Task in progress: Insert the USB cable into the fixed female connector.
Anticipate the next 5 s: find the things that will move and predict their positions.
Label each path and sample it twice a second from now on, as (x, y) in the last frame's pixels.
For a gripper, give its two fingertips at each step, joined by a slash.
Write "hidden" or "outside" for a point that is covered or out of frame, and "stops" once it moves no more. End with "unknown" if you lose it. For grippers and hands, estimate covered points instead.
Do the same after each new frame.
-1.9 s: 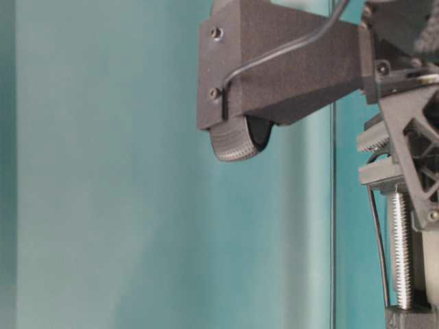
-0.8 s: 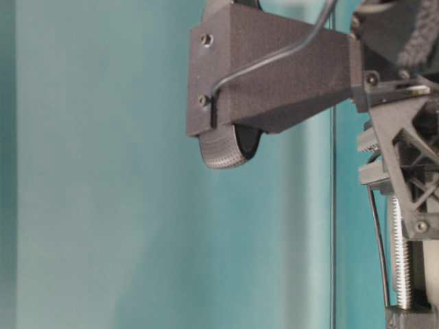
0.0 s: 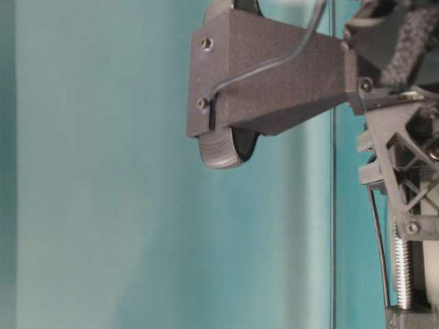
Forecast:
right gripper: (434, 151)/(434, 133) (421, 147)/(421, 130) (420, 148)/(420, 130) (420, 148)/(420, 130) (420, 148)/(420, 130) (420, 148)/(420, 130) (419, 148)/(419, 130) (420, 155)/(420, 123) outside outside outside

